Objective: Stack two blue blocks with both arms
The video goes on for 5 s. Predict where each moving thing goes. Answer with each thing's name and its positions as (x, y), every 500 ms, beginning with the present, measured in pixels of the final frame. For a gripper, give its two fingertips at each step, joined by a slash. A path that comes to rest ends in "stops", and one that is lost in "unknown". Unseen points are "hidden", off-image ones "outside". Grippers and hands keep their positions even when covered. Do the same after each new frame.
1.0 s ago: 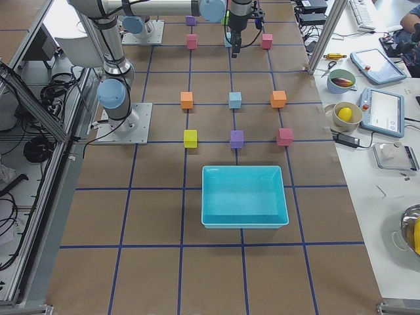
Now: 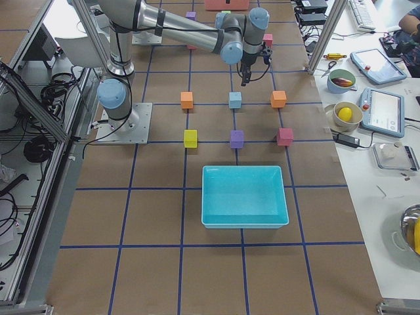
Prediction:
light blue block: (235, 100) (235, 100) (236, 98) (245, 79) (247, 75) (250, 70) stops
light blue block: hidden hidden (230, 40) hidden hidden hidden hidden hidden (255, 37) (255, 45) (255, 55)
right gripper: (243, 86)/(244, 80) (239, 96)/(240, 89) (236, 103)/(236, 96) (246, 83)/(245, 77) (248, 78)/(248, 72) (250, 74)/(250, 68) (253, 68)/(252, 62) (255, 61)/(255, 56) (258, 55)/(258, 49) (251, 54)/(251, 49) (242, 55)/(242, 50)
left gripper: outside outside (228, 39)/(228, 34) (228, 41)/(228, 36) (232, 35)/(232, 31) (236, 30)/(236, 26) (241, 30)/(241, 25) (247, 34)/(247, 29) (253, 39)/(253, 34) (254, 47)/(254, 42) (253, 57)/(254, 52)

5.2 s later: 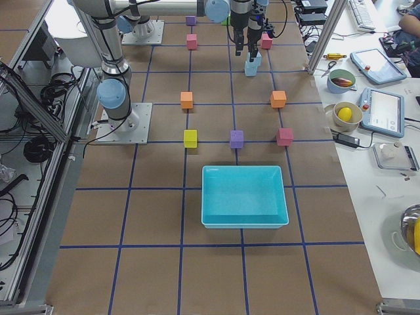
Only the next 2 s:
left gripper: (253, 61)/(253, 56) (252, 52)/(253, 47) (252, 43)/(252, 38) (250, 35)/(250, 29) (245, 30)/(245, 25)

